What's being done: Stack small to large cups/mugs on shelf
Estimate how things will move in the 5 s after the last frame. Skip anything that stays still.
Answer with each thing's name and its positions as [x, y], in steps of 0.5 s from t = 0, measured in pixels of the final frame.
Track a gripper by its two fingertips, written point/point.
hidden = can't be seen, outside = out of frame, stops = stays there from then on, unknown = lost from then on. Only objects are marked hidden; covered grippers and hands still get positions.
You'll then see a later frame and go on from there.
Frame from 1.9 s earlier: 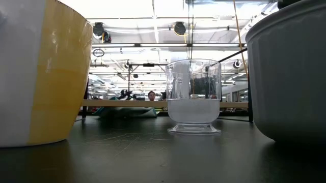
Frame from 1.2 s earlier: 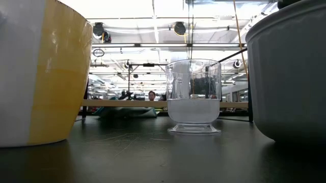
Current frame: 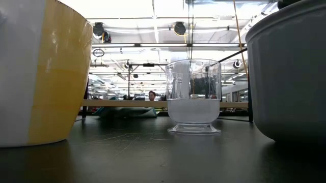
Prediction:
left gripper: outside outside outside outside outside outside outside outside outside [88, 47]/[59, 43] [89, 54]/[56, 49]

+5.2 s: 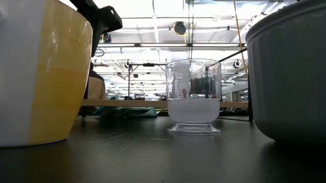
yellow and white striped mug: [30, 73] [30, 73] [30, 73] [29, 72] [28, 63] [39, 32] [77, 19] [95, 13] [99, 12] [102, 12] [109, 24]
left gripper: [90, 59]/[53, 53] [90, 66]/[53, 58] [86, 68]/[56, 61] [71, 65]/[64, 62] [69, 57]/[64, 55] [75, 29]/[70, 27] [96, 15]/[92, 13] [105, 9]/[101, 7] [107, 8]/[103, 6] [108, 8]/[105, 6] [113, 19]/[110, 17]

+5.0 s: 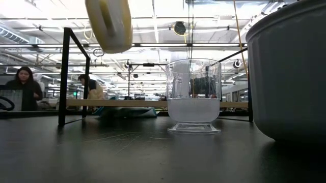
yellow and white striped mug: [109, 24] [108, 37] [114, 43] [122, 46] [120, 47] [111, 52] [109, 61] [108, 69] [108, 72] [108, 74] [109, 76]
left gripper: [113, 19]/[110, 17] [112, 32]/[108, 30] [118, 37]/[114, 36] [124, 40]/[121, 39] [123, 42]/[119, 41] [115, 46]/[112, 45] [113, 56]/[110, 55] [112, 63]/[109, 62] [112, 66]/[109, 65] [113, 68]/[109, 66] [113, 69]/[109, 68]

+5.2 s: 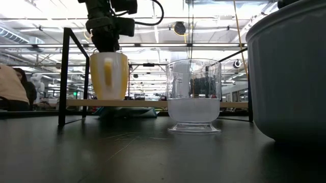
left gripper: [113, 70]/[110, 69] [115, 70]/[111, 69] [117, 70]/[112, 69] [119, 66]/[114, 65] [120, 63]/[116, 61] [113, 49]/[108, 48] outside outside outside [75, 11]/[71, 9] [65, 0]/[59, 0]

